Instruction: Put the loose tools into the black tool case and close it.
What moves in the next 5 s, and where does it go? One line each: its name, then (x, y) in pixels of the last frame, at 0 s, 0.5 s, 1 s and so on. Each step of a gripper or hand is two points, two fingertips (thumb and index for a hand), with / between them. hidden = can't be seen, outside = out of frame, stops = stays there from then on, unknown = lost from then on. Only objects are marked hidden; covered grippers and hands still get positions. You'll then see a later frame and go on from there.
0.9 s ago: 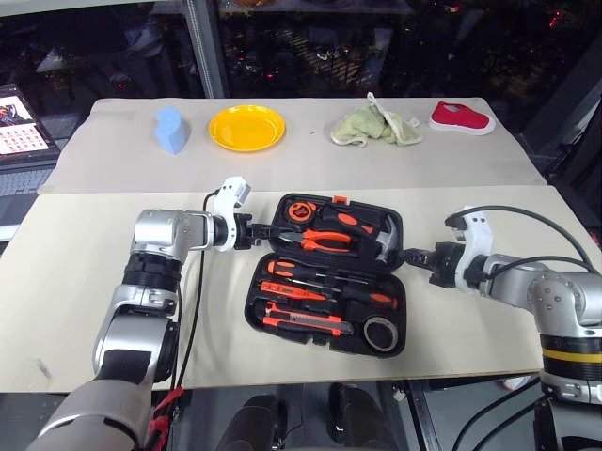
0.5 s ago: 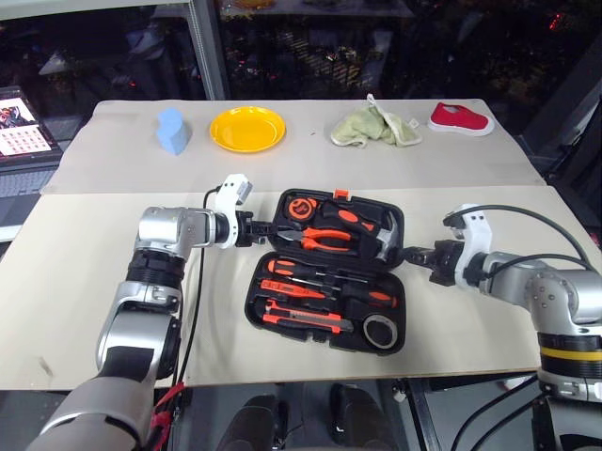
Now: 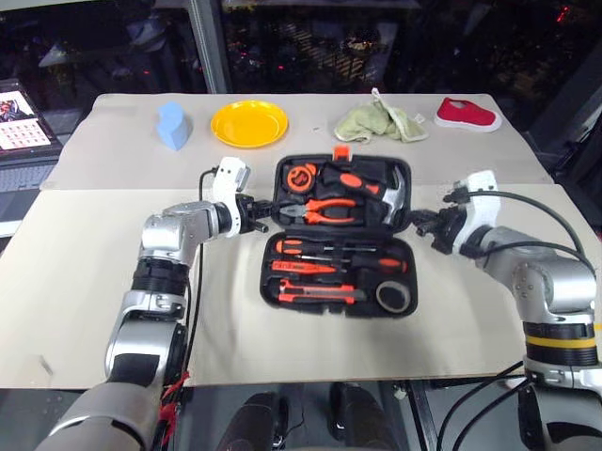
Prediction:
black tool case: (340, 236) (349, 236) (340, 252) (329, 294) (333, 298) (344, 281) (353, 277) (346, 275) (347, 274) (344, 272) (341, 270)
left gripper: (294, 203)/(290, 209) (285, 206)/(282, 211) (276, 215)/(279, 220) (201, 232)/(229, 253) (260, 214)/(271, 232) (292, 238)/(293, 242) (306, 254)/(306, 258) (343, 269)/(341, 273) (345, 269)/(343, 272) (349, 265)/(347, 269) (355, 262)/(353, 266)
right gripper: (400, 214)/(403, 219) (412, 222)/(411, 226) (414, 242)/(410, 247) (453, 308)/(433, 327) (391, 369)/(388, 375) (381, 320)/(380, 323) (416, 298)/(415, 300) (398, 310)/(396, 313) (383, 303)/(382, 306) (388, 309)/(387, 313) (396, 318)/(394, 322)
human hand: outside outside outside outside outside outside outside (575, 184)/(583, 189) (566, 187)/(570, 195) stops

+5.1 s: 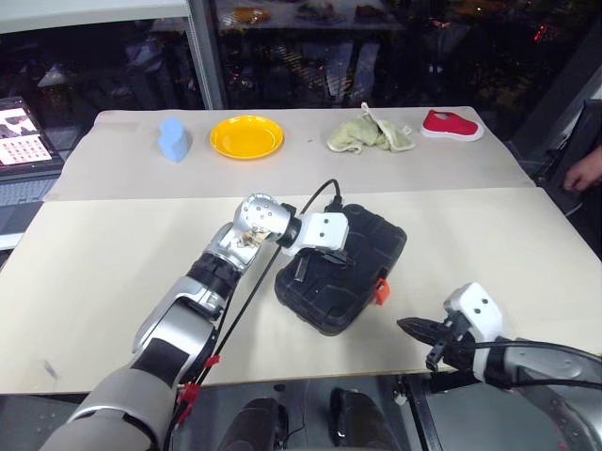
right gripper: (398, 319)/(396, 323) (381, 300)/(380, 303) (385, 291)/(379, 299) (392, 287)/(377, 301) (389, 286)/(375, 300) (389, 285)/(377, 299) (389, 284)/(379, 297) (411, 286)/(390, 309) (386, 299)/(385, 303) (378, 294)/(377, 298) (376, 288)/(375, 290)
human hand: (564, 187)/(572, 191) (565, 188)/(573, 192) (565, 188)/(573, 192) (565, 195)/(573, 199) (557, 201)/(563, 206) (552, 197)/(558, 203) (547, 193)/(553, 200) (549, 196)/(555, 201) (555, 199)/(562, 206) (561, 200)/(568, 206) (555, 193)/(562, 200)

